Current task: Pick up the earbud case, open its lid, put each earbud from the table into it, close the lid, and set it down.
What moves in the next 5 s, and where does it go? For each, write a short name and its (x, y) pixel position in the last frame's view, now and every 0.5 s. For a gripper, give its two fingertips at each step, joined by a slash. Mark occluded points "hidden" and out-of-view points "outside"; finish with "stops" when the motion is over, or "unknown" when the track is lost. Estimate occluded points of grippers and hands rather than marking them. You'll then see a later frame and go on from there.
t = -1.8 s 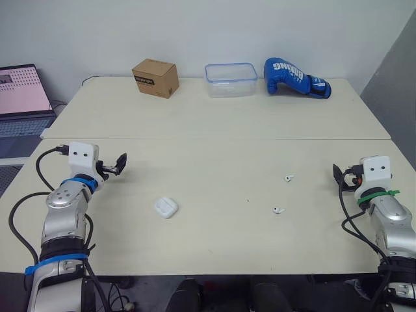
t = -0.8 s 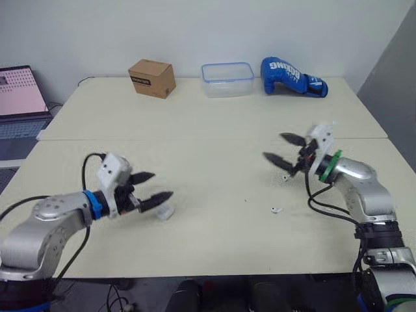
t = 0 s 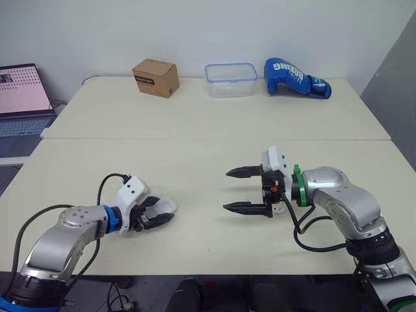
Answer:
white earbud case: (166, 207) (190, 160) (207, 156) (215, 154) (235, 151) (238, 155) (222, 162) (217, 155) (213, 150) (213, 154) (214, 140)
left gripper: (161, 198)/(175, 214) (189, 150)/(198, 170) (208, 144)/(208, 170) (216, 141)/(215, 168) (215, 137)/(218, 165) (217, 142)/(220, 166) (223, 151)/(222, 168) (217, 147)/(218, 161) (212, 146)/(215, 156) (212, 152)/(216, 162) (211, 140)/(218, 148)
right gripper: (223, 206)/(226, 174) (226, 187)/(233, 164) (209, 170)/(219, 156) (206, 162)/(215, 153) (229, 158)/(236, 151) (234, 162)/(241, 153) (220, 169)/(226, 157) (225, 169)/(231, 152) (229, 166)/(236, 146) (227, 146)/(242, 129) (246, 152)/(262, 136)

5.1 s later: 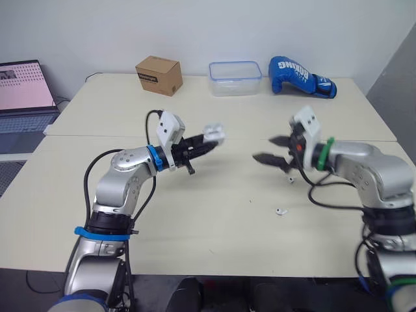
white earbud case: (214, 135) (211, 128) (208, 132) (211, 137) (214, 141) (214, 142) (215, 143) (218, 145) (221, 144) (226, 134) (231, 125)
white earbud: (281, 212) (277, 209) (280, 211) (304, 211) (341, 216) (357, 219) (333, 204) (296, 181) (263, 159) (245, 141) (228, 123)
left gripper: (211, 135)/(218, 142) (207, 131)/(217, 136) (204, 135)/(214, 139) (207, 139)/(218, 143) (210, 143)/(220, 148) (210, 145)/(221, 150) (211, 146)/(222, 150) (213, 148)/(224, 152) (216, 147)/(227, 152) (222, 138)/(232, 142) (227, 128)/(237, 133)
right gripper: (252, 156)/(268, 140) (280, 227)/(278, 196) (280, 224)/(274, 201) (302, 218)/(300, 206) (343, 223)/(342, 209) (360, 229)/(358, 211) (334, 214)/(332, 199) (295, 186)/(296, 177) (260, 161)/(263, 156) (243, 141)/(246, 138) (225, 122)/(229, 120)

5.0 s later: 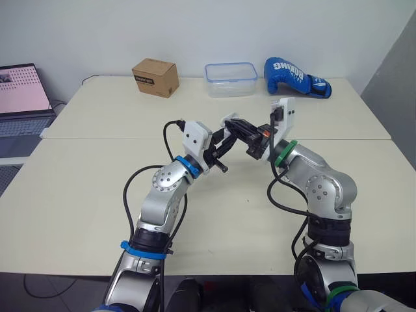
white earbud case: (231, 125) (229, 124) (226, 122) (205, 124) (175, 128) (174, 131) (176, 132) (178, 132) stops
white earbud: (228, 123) (221, 155) (215, 187) (211, 206) (212, 206) (213, 205) (213, 204) (218, 202) (222, 200) (220, 199) (226, 199)
left gripper: (227, 128)/(237, 133) (225, 127)/(235, 132) (222, 126)/(233, 130) (201, 127)/(212, 131) (171, 131)/(183, 135) (170, 134)/(182, 138) (172, 136)/(184, 139) (174, 135)/(186, 139) stops
right gripper: (225, 122)/(229, 120) (231, 113)/(237, 111) (237, 103)/(244, 103) (237, 131)/(246, 123) (216, 194)/(229, 174) (202, 211)/(213, 188) (199, 211)/(211, 187) (209, 207)/(223, 184) (222, 205)/(235, 182) (225, 207)/(236, 185) (227, 207)/(233, 192)

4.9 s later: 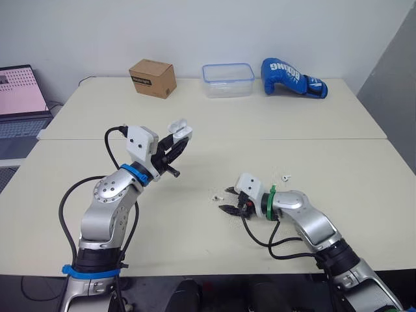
white earbud case: (181, 130) (181, 133) (182, 136) (183, 135) (184, 136) stops
white earbud: (218, 198) (261, 204) (311, 215) (343, 227) (345, 227) (345, 226) (344, 225) (344, 224) (343, 223) (340, 222) (335, 220)
left gripper: (177, 133)/(188, 137) (177, 136)/(189, 140) (178, 138)/(190, 142) (179, 138)/(191, 142) (180, 139)/(191, 143) (182, 141)/(193, 144) stops
right gripper: (218, 207)/(225, 190) (261, 209)/(265, 199) (311, 217)/(313, 213) (345, 233)/(347, 221) (348, 230)/(350, 209) (347, 229)/(348, 217) (346, 228)/(348, 224) (348, 224)/(350, 221) (349, 226)/(350, 223) (343, 223)/(344, 220) (334, 216)/(332, 210)

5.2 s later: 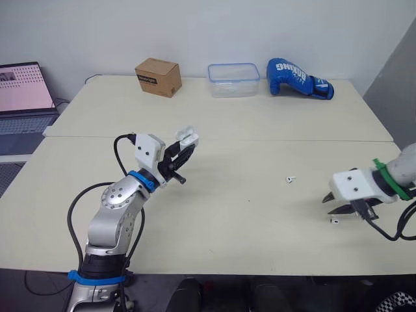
white earbud case: (187, 138) (187, 138) (187, 139) (187, 139) (187, 140) (187, 140) (187, 140) (187, 140) (196, 137) (219, 129) (228, 124)
white earbud: (335, 220) (335, 220) (335, 220) (335, 219) (334, 218) (334, 217) (335, 217) (332, 214) (297, 171) (241, 105) (224, 118)
left gripper: (183, 141)/(195, 144) (183, 142)/(195, 145) (183, 142)/(194, 145) (183, 142)/(195, 146) (183, 142)/(195, 146) (183, 142)/(195, 146) (183, 142)/(195, 146) (183, 142)/(195, 146) (192, 140)/(204, 144) (215, 133)/(226, 137) (224, 128)/(235, 133)
right gripper: (328, 213)/(322, 202) (334, 219)/(322, 208) (341, 225)/(322, 214) (344, 226)/(324, 217) (343, 225)/(327, 217) (342, 224)/(327, 217) (342, 223)/(327, 216) (333, 217)/(328, 214) (297, 173)/(296, 170) (236, 107)/(242, 103) (219, 120)/(225, 117)

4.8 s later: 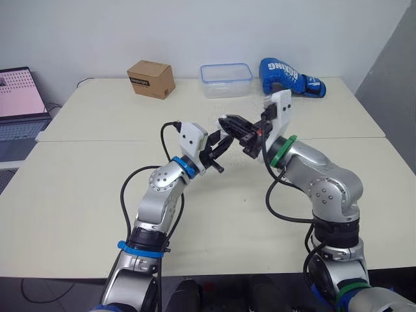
white earbud case: (228, 124) (228, 123) (229, 123) (229, 125) (228, 127) (224, 128) (213, 132) (213, 133) (211, 135) (206, 137) (207, 136)
white earbud: (224, 118) (225, 119) (226, 122) (227, 125) (226, 128) (222, 130) (211, 135) (212, 136) (210, 137) (204, 140) (205, 139)
left gripper: (224, 129)/(235, 133) (224, 127)/(235, 132) (224, 127)/(235, 132) (225, 129)/(235, 134) (224, 130)/(235, 135) (219, 131)/(230, 135) (209, 135)/(220, 140) (209, 135)/(219, 141) (207, 137)/(218, 142) (202, 140)/(213, 144) (202, 139)/(214, 144)
right gripper: (218, 120)/(225, 116) (220, 121)/(227, 118) (222, 123)/(228, 121) (223, 124)/(229, 122) (226, 120)/(232, 118) (243, 114)/(249, 112) (272, 162)/(278, 156) (281, 177)/(284, 159) (287, 185)/(278, 167) (289, 187)/(276, 170) (287, 185)/(278, 172)

